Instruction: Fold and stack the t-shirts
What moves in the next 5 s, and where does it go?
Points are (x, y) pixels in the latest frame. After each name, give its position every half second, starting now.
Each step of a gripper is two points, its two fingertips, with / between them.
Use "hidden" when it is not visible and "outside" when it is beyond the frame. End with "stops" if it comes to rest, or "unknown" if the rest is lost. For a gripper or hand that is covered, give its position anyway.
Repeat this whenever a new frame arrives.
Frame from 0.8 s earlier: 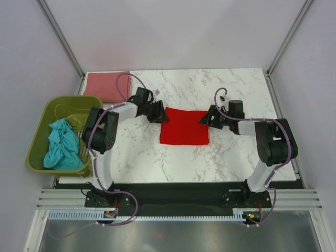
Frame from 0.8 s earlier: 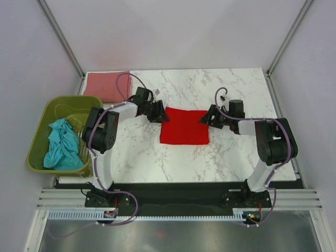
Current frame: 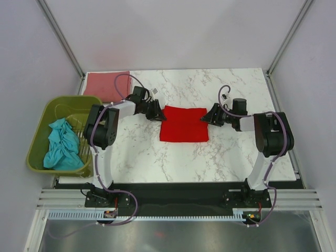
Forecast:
folded red t-shirt: (185, 124) (185, 124) (185, 124) (185, 124) (185, 124) (169, 110) (143, 91) (126, 78) (116, 76) (104, 80) (104, 81)
robot's left gripper: (164, 120)/(166, 119) (163, 119)/(167, 118) (162, 118)/(167, 117) (162, 116)/(167, 114) (166, 116)/(166, 116) (155, 97)/(155, 97) (133, 75)/(133, 75) (118, 66)/(118, 66) (97, 57)/(97, 57) (85, 66)/(93, 66) (107, 66)/(116, 66)
robot's right gripper: (201, 120)/(206, 122) (202, 116)/(211, 120) (202, 112)/(206, 114) (200, 111)/(206, 113) (205, 107)/(213, 110) (207, 113)/(216, 117) (207, 115)/(216, 119) (208, 115)/(217, 118) (208, 115)/(218, 118) stops

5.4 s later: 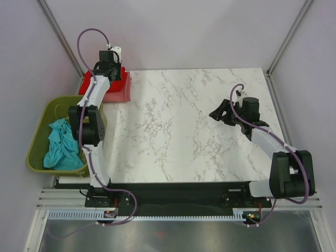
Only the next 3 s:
robot's left gripper: (116, 75)/(119, 76) (125, 92)/(125, 92) (129, 82)/(131, 82) (170, 119)/(174, 122) (160, 122)/(171, 130) (157, 120)/(168, 128) (155, 120)/(167, 128)
robot's right gripper: (210, 115)/(220, 118) (210, 114)/(220, 117) (214, 114)/(226, 117) (222, 118)/(236, 120) (225, 125)/(240, 128) stops

